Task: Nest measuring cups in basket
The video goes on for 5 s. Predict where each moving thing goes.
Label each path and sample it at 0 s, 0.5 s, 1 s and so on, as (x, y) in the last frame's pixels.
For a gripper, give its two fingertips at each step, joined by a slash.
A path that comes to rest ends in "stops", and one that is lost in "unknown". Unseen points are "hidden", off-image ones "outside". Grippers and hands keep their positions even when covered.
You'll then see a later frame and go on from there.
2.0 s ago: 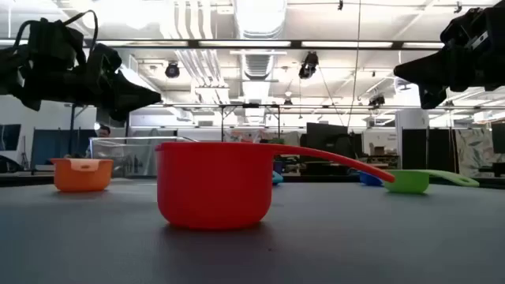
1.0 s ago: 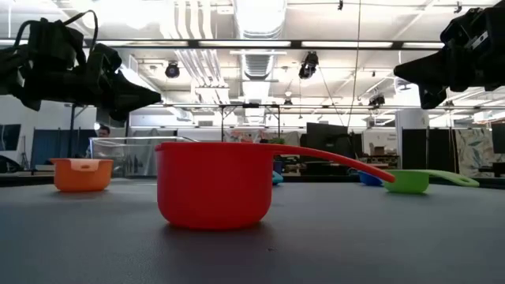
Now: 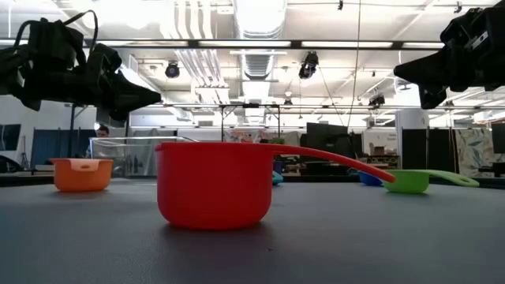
robot's left gripper: (161, 99)/(161, 98) (161, 99)/(161, 98) (161, 99)/(161, 98) (161, 99)/(161, 98) (161, 99)/(161, 98) (161, 100)/(161, 98) (161, 99)/(161, 98) (162, 97)/(161, 95) (176, 78)/(176, 76) (180, 76)/(181, 74) (156, 101)/(158, 97)

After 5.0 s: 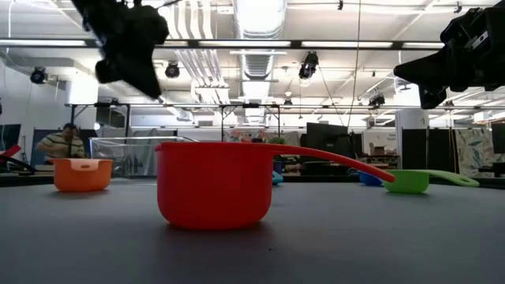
orange measuring cup: (82, 174) (82, 174) (82, 174) (83, 174) (129, 134) (234, 70) (268, 102) (277, 128) (271, 150) (267, 167) (267, 167)
robot's left gripper: (156, 101)/(158, 97) (101, 141)/(117, 138) (87, 155)/(105, 155) (84, 169)/(98, 172) (143, 125)/(144, 125) (242, 62)/(242, 62) (285, 93)/(285, 93) (277, 128)/(277, 128) (271, 145)/(272, 145) (272, 128)/(281, 126) (299, 70)/(305, 65)

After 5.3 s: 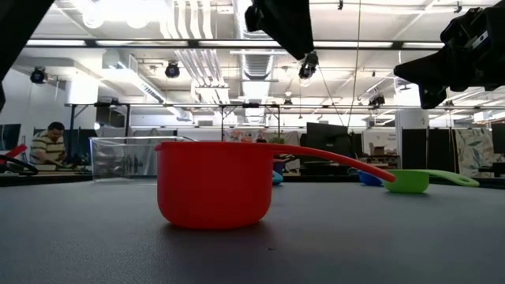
red measuring cup: (224, 182) (224, 182) (224, 182) (221, 178) (218, 173) (216, 162) (230, 99) (251, 85) (259, 107) (257, 124) (258, 136)
robot's left gripper: (299, 58)/(306, 52) (266, 78)/(273, 65) (248, 112)/(251, 99) (234, 155)/(237, 147) (223, 161)/(224, 154) (220, 177)/(220, 177) (231, 119)/(231, 119) (264, 99)/(264, 99) (267, 110)/(267, 110) (265, 122)/(265, 122) (266, 131)/(266, 131)

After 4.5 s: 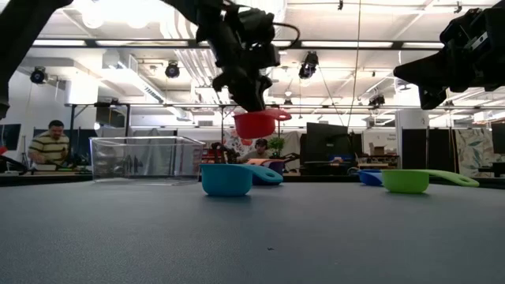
red measuring cup: (257, 124) (258, 136) (258, 148) (259, 160) stops
robot's left gripper: (265, 122)/(265, 122) (266, 131)/(266, 131) (270, 152)/(270, 152) (268, 154)/(266, 155) (263, 149)/(261, 148) (257, 136)/(256, 135) (245, 119)/(245, 119) (260, 82)/(260, 82) (260, 103)/(260, 103) (271, 110)/(271, 109) (273, 147)/(276, 147)

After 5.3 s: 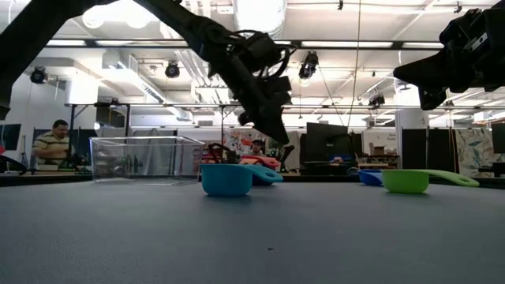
robot's left gripper: (285, 143)/(287, 142) (280, 149)/(281, 149) (290, 145)/(291, 145) (291, 145)/(292, 145) (290, 146)/(292, 146) (286, 161)/(287, 161) (262, 170)/(264, 170) (262, 138)/(264, 138) (259, 123)/(264, 124) (246, 126)/(252, 125) (241, 131)/(259, 128)

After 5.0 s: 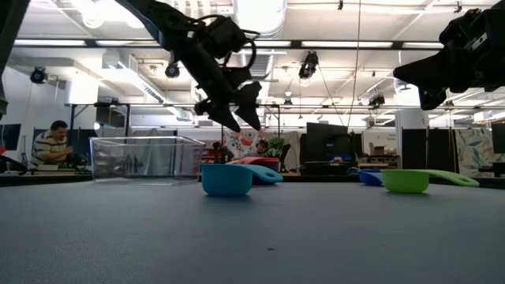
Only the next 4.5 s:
red measuring cup: (259, 166) (259, 166) (259, 166) (259, 166) (259, 166) (259, 166) (260, 166) (261, 165) (264, 162) (270, 155)
purple measuring cup: (260, 174) (260, 174) (260, 174) (260, 174) (260, 174) (260, 174) (260, 174) (262, 172) (266, 169) (272, 165)
robot's left gripper: (241, 132)/(260, 129) (235, 143)/(254, 148) (237, 149)/(257, 150) (241, 148)/(262, 149) (239, 157)/(260, 162) (235, 162)/(254, 167) (235, 165)/(249, 168) (239, 167)/(245, 168) (237, 169)/(242, 171) (238, 155)/(243, 156)

